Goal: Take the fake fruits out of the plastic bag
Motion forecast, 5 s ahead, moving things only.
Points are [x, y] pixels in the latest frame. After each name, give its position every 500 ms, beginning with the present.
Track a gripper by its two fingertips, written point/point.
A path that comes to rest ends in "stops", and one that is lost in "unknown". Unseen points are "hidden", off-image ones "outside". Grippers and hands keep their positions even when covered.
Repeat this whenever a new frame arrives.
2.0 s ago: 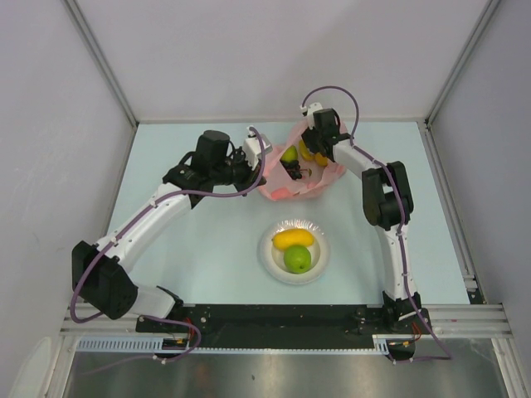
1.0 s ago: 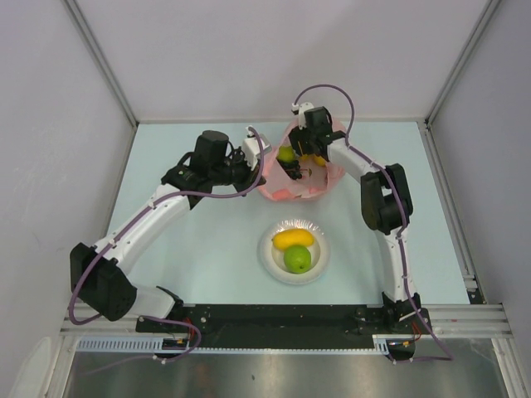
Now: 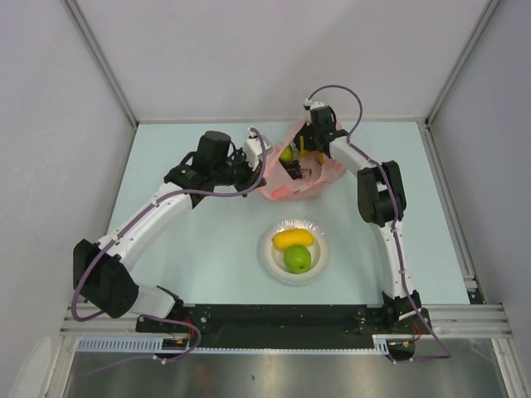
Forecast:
pink plastic bag: [303, 163] [304, 162] [306, 162] [308, 159] stops
yellow-green starfruit: [304, 146] [303, 150] [306, 153] [315, 158] [316, 186] [329, 238] [320, 246] [313, 248] stops
robot's left gripper: [266, 183]/[266, 183] [266, 186]/[266, 186] [270, 194]/[270, 194] [274, 184]/[274, 184] [273, 179]/[273, 179] [272, 179]/[272, 179] [271, 182]/[271, 182] [275, 185]/[275, 185] [276, 186]/[276, 186] [274, 175]/[274, 175] [271, 175]/[271, 175]
robot's right gripper: [297, 146]/[318, 144] [293, 140]/[311, 145] [298, 144]/[306, 146] [307, 141]/[314, 141] [307, 176]/[312, 173] [315, 239]/[317, 232] [305, 249]/[305, 241] [308, 268]/[302, 243] [306, 224]/[309, 197] [305, 166]/[318, 158] [324, 168]/[340, 161]

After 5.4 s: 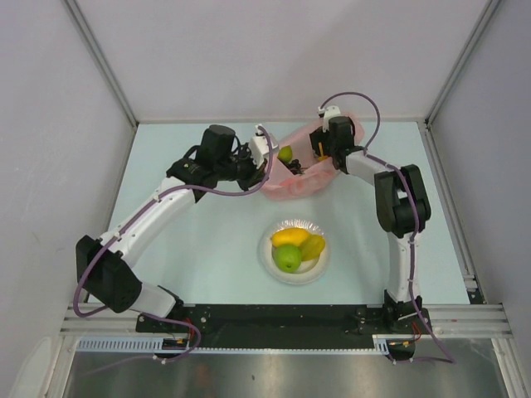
pink plastic bag: [310, 159] [309, 160] [308, 161] [308, 161] [308, 161] [305, 172] [304, 178] [304, 176] [306, 166] [308, 169] [305, 130]
long yellow fruit: [324, 149] [322, 145] [319, 138] [311, 166] [311, 179] [298, 189] [292, 193] [291, 186] [302, 160] [309, 152] [314, 117]
green pear: [285, 154] [286, 156] [290, 159] hidden hidden hidden [299, 158] hidden [291, 157] hidden [292, 115]
dark grape bunch: [295, 167] [294, 166] [298, 167] [299, 167] [299, 167] [289, 175] [286, 180] [288, 177] hidden hidden [305, 118]
robot's left gripper: [268, 178]/[268, 178] [266, 177]/[266, 177] [272, 175]/[272, 175] [275, 176]/[275, 176] [275, 179]/[275, 179] [253, 196]/[253, 196] [256, 206]/[256, 206] [257, 203]/[257, 203] [262, 201]/[262, 201] [272, 176]/[272, 176] [283, 92]/[283, 92]
robot's right gripper: [318, 146]/[339, 140] [319, 144]/[334, 139] [318, 144]/[327, 140] [308, 150]/[311, 147] [306, 161]/[309, 157] [295, 194]/[298, 190] [292, 196]/[300, 182] [296, 204]/[301, 193] [307, 171]/[314, 160] [314, 171]/[322, 162] [322, 109]/[334, 100]

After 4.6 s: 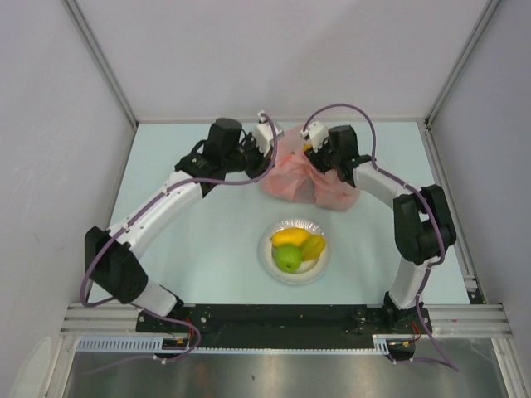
pink plastic bag: [308, 169] [304, 122] [301, 168] [303, 171] [304, 171] [304, 172] stops
long yellow fruit: [310, 151] [315, 111] [308, 174] [307, 182] [306, 185] [303, 190] [299, 195] [304, 233] [309, 264] stops
green pear: hidden [292, 115] [294, 145] [297, 149] stops
dark grape bunch: hidden [305, 118] [299, 159] [298, 163] stops
robot's left gripper: [274, 165]/[274, 165] [283, 98]/[283, 98] [263, 191]/[263, 191] [261, 193]/[261, 193] [260, 201]/[260, 201] [260, 197]/[260, 197] [260, 195]/[260, 195] [259, 196]/[259, 196] [261, 197]/[261, 197] [263, 198]/[263, 198] [265, 200]/[265, 200]
robot's right gripper: [316, 163]/[325, 155] [320, 116]/[331, 107] [315, 189]/[323, 180] [309, 196]/[323, 181] [309, 180]/[321, 171] [300, 187]/[307, 181] [304, 165]/[310, 154] [315, 256]/[311, 242] [318, 273]/[312, 260] [319, 270]/[311, 248] [318, 268]/[314, 256]

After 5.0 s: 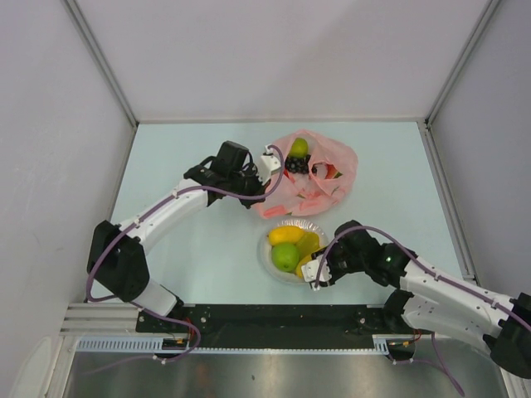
pink plastic bag: [307, 174] [307, 174] [309, 173] [313, 172] [315, 171] [316, 171] [314, 169] [316, 168] [318, 168] stops
watermelon slice: [329, 171] [329, 171] [330, 171] [331, 172] [332, 172] [333, 172] [336, 164] [337, 163] [336, 162] [324, 158] [321, 176]
green pear: [299, 148] [300, 148] [301, 150] [303, 151] [304, 153] [304, 153] [304, 153] [305, 156] hidden [309, 153] [308, 151]
dark grape bunch: [297, 164] [298, 164] [299, 165] [300, 166] [301, 167] stops
robot's left gripper: [265, 200]/[265, 200] [267, 201]/[267, 201] [273, 184]/[273, 184] [272, 187]/[272, 187] [274, 186]/[274, 186] [276, 182]/[276, 182] [277, 182]/[277, 182] [279, 181]/[279, 181] [283, 185]/[283, 185] [286, 180]/[286, 180] [283, 177]/[283, 177]
robot's right gripper: [318, 268]/[314, 257] [321, 228]/[322, 217] [295, 178]/[299, 172] [342, 155]/[353, 150] [310, 154]/[327, 143] [316, 162]/[320, 160] [335, 150]/[348, 146] [344, 155]/[359, 151] [344, 152]/[344, 152] [333, 142]/[333, 142] [325, 160]/[325, 160]

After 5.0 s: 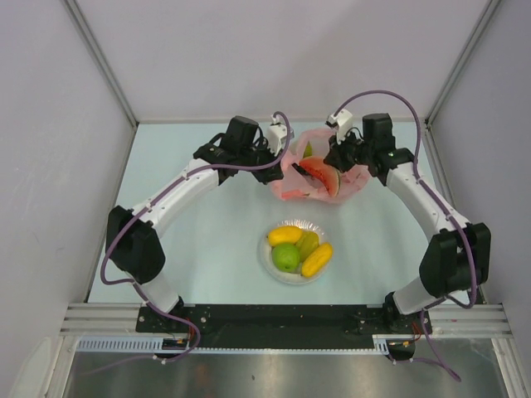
watermelon slice: [321, 175] [312, 218] [310, 221] [307, 226] [308, 224] [312, 221] [309, 221] [306, 226] stops
robot's right gripper: [325, 160]/[325, 160] [311, 209]/[311, 209] [309, 205]/[309, 205] [306, 214]/[306, 214] [305, 217]/[307, 211] [309, 209]/[309, 209] [311, 207]/[311, 207] [306, 214]/[306, 212] [304, 215]/[308, 207] [310, 169]/[317, 164] [299, 151]/[320, 142]

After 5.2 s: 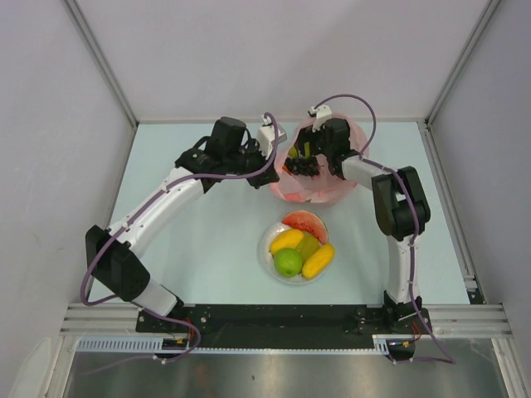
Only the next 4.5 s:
pink plastic bag: [319, 161] [316, 158] [316, 158] [315, 160] [312, 166] [310, 171] [310, 172] [314, 172] stops
green pear: [299, 151] [300, 151] [301, 146] [301, 146] [296, 169] [301, 167] [309, 156] [313, 151] [314, 157] [315, 157]
robot's left gripper: [279, 179]/[279, 179] [278, 174]/[278, 174] [277, 175]/[277, 175] [274, 167]/[274, 167] [274, 165]/[274, 165] [259, 155]/[277, 169] [284, 162]/[290, 174] [292, 166]/[296, 174] [295, 162]/[301, 172] [302, 166]/[302, 166]
robot's right gripper: [296, 145]/[317, 137] [293, 147]/[314, 142] [294, 146]/[310, 142] [291, 132]/[306, 125] [287, 174]/[296, 162] [293, 174]/[302, 163] [302, 143]/[314, 142] [303, 140]/[314, 142] [304, 148]/[315, 151] [304, 146]/[315, 149]

